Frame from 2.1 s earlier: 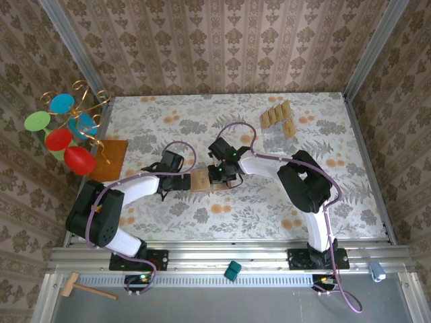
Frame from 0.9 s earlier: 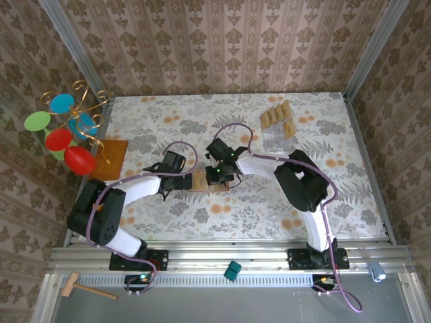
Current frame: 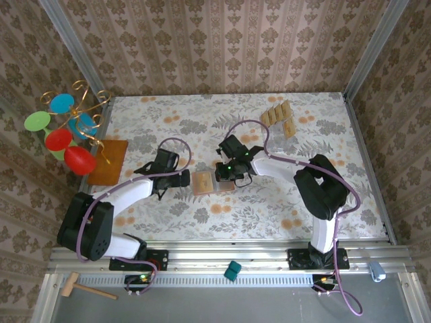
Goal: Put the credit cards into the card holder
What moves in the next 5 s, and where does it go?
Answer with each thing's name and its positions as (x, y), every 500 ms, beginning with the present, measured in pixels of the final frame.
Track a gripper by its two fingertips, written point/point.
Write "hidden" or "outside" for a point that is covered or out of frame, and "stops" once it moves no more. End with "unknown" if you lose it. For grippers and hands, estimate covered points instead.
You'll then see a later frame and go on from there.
pink leather card holder: (213, 182) (213, 182) (213, 182) (213, 182) (213, 182) (213, 182) (215, 182) (218, 182) (220, 182) stops
robot's left gripper: (161, 177)/(184, 177) (164, 181)/(187, 181) (167, 183)/(190, 184) (169, 177)/(192, 178) (182, 170)/(203, 171) (189, 172)/(209, 171) (196, 171)/(215, 171) (197, 166)/(216, 164) (194, 174)/(214, 172) (197, 173)/(216, 171) (201, 171)/(220, 168)
robot's right gripper: (218, 178)/(218, 178) (214, 183)/(214, 183) (213, 185)/(214, 185) (214, 180)/(218, 180) (232, 178)/(246, 177) (234, 182)/(247, 181) (237, 182)/(247, 182) (241, 182)/(246, 182) stops

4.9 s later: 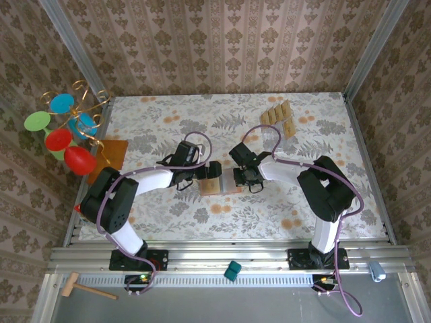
robot's left gripper: (200, 172)/(219, 170) (208, 164)/(225, 161) (221, 167)/(237, 163) (227, 170)/(243, 166) (225, 171)/(245, 169) (221, 169)/(242, 168) (219, 155)/(239, 152) (199, 148)/(218, 142) (194, 154)/(215, 151) (203, 158)/(223, 164) (201, 164)/(221, 171)
robot's right gripper: (241, 182)/(243, 181) (241, 182)/(243, 182) (237, 181)/(243, 181) (244, 177)/(255, 178) (258, 178)/(264, 180) (240, 188)/(240, 188) (220, 184)/(220, 184) (209, 185)/(209, 185) (229, 187)/(229, 187) stops

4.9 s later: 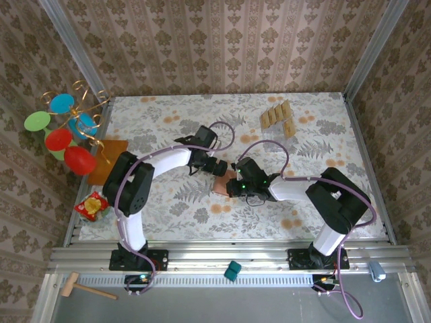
robot's right gripper: (228, 188)/(228, 188) (228, 187)/(231, 187) (239, 174)/(245, 175) (238, 182)/(242, 182) (240, 182)/(240, 182) (237, 179)/(237, 179) (236, 179)/(238, 180) (237, 180)/(237, 180) (234, 179)/(234, 179) (229, 179)/(229, 179) (226, 178)/(227, 178)

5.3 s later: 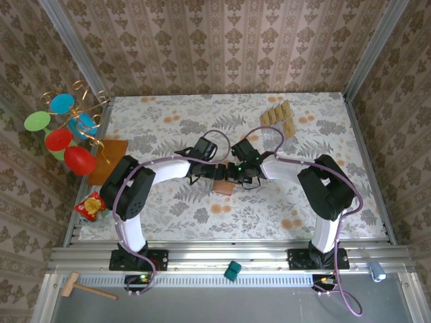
robot's left gripper: (200, 168)/(220, 172) (193, 173)/(214, 178) stops
robot's right gripper: (227, 179)/(227, 179) (225, 178)/(225, 178) (224, 178)/(225, 178) (222, 176)/(223, 176) (228, 163)/(236, 164) (229, 176)/(237, 176) (231, 177)/(236, 176) (232, 175)/(234, 175) (231, 175)/(235, 175) (233, 177)/(234, 177) (226, 175)/(227, 175)

